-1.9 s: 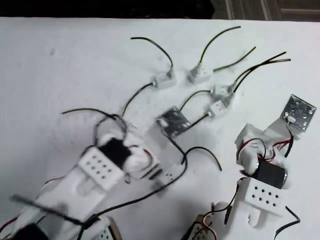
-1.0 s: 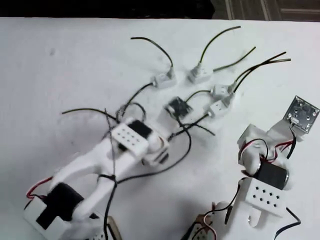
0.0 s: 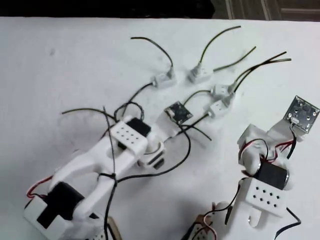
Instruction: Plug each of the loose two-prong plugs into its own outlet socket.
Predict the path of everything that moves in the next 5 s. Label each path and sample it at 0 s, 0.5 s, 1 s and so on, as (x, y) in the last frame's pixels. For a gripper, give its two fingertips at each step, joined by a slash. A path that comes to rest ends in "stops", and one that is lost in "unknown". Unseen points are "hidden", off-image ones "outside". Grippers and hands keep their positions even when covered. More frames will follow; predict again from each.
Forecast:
white outlet socket with black cord: (154, 154) (157, 151) (151, 146) (146, 142) hidden (154, 163) (147, 160) (146, 158) (145, 156) stops
left gripper: (159, 161)/(150, 149) (161, 157)/(151, 146) (155, 152)/(146, 143) (147, 151)/(142, 139) (161, 155)/(152, 145) (161, 179)/(151, 161) (152, 160)/(142, 151) (150, 154)/(139, 146) (150, 157)/(139, 147) (150, 161)/(140, 149) (130, 160)/(120, 150)
right gripper: (245, 142)/(251, 144) (245, 142)/(251, 144) (245, 142)/(251, 144) (245, 142)/(251, 144) (245, 142)/(251, 144) (245, 142)/(251, 144) (245, 142)/(251, 144) (242, 141)/(249, 143) (242, 140)/(249, 143) (242, 140)/(249, 143) (224, 141)/(232, 141)

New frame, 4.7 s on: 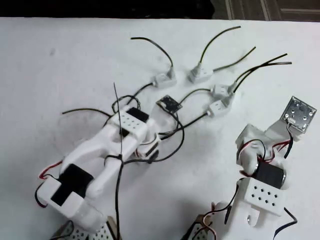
white two-prong plug with black cord: hidden hidden hidden (126, 127) (126, 127) (125, 127) (123, 128) (123, 130) (143, 117) (178, 125) (199, 142)
left gripper: (150, 162)/(141, 149) (116, 158)/(107, 150) (82, 154)/(73, 151) (64, 155)/(54, 154) (68, 161)/(59, 161) (70, 165)/(62, 165) stops
right gripper: (242, 140)/(249, 143) (213, 141)/(221, 140) (183, 142)/(193, 136) (157, 140)/(169, 132) (135, 135)/(149, 126) (122, 132)/(135, 123) (119, 132)/(128, 125) (119, 134)/(127, 127) (139, 122)/(148, 115) (173, 128)/(182, 124) (194, 145)/(204, 141)

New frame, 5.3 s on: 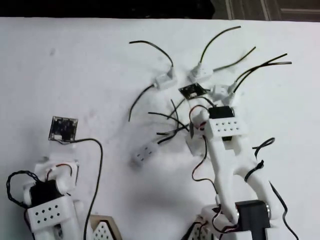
white two-prong plug with black cord: (199, 144) (206, 152) (206, 153) (202, 155) (203, 160) (204, 161) (204, 162) (202, 158) (200, 150) (199, 147) (200, 145)
right gripper: (194, 147)/(204, 143) (202, 149)/(212, 145) (201, 152)/(211, 149) (196, 156)/(207, 151) (198, 161)/(208, 156) (199, 162)/(210, 157) (199, 162)/(210, 157) (196, 160)/(207, 156) (195, 153)/(205, 148) (194, 150)/(204, 146) (195, 148)/(205, 144)

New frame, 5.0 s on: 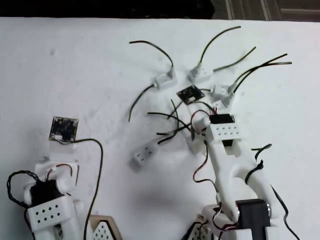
white two-prong plug with black cord: (199, 145) (204, 148) (204, 150) (202, 149) (201, 149) (199, 149) (194, 143) (192, 140) (192, 144) (194, 144) (195, 146)
right gripper: (194, 148)/(205, 144) (199, 150)/(209, 146) (199, 152)/(209, 148) (197, 152)/(207, 148) (196, 152)/(206, 148) (194, 152)/(205, 147) (189, 146)/(199, 142) (188, 144)/(197, 139) (187, 147)/(197, 143) (190, 148)/(200, 143) (190, 149)/(201, 144)

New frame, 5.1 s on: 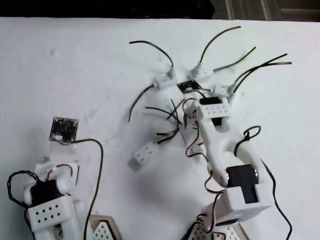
white two-prong plug with black cord: (195, 147) (198, 148) (198, 151) (198, 154) (196, 155) (187, 158) (181, 157) (179, 146) (173, 150) (163, 162) (151, 167)
left gripper: (71, 166)/(62, 165) (71, 166)/(62, 165) (71, 166)/(62, 165) (71, 166)/(62, 165) (71, 166)/(62, 165) (71, 166)/(62, 165) (71, 166)/(62, 165) (72, 162)/(64, 161) (79, 141)/(70, 139) (91, 120)/(84, 116) (111, 128)/(106, 124)
right gripper: (190, 149)/(202, 145) (191, 151)/(203, 145) (192, 152)/(204, 147) (193, 154)/(204, 149) (192, 154)/(203, 149) (182, 158)/(192, 153) (176, 158)/(187, 153) (174, 150)/(183, 145) (167, 152)/(176, 147) (155, 159)/(164, 152) (142, 165)/(151, 157)

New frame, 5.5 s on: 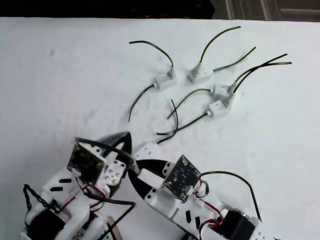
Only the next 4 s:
white two-prong plug with black cord: (138, 171) (143, 168) (152, 158) (147, 153) (145, 157) (143, 162) (146, 162) (144, 152) (150, 140)
left gripper: (131, 135)/(129, 131) (131, 138)/(129, 135) (84, 144)/(79, 140) (72, 155)/(64, 152) (72, 157)/(64, 155) stops
right gripper: (129, 170)/(137, 161) (131, 169)/(139, 160) (141, 159)/(149, 152) (139, 155)/(148, 149) (138, 159)/(147, 153) (137, 166)/(146, 159) (138, 167)/(147, 160) (140, 159)/(148, 151) (147, 148)/(156, 141)

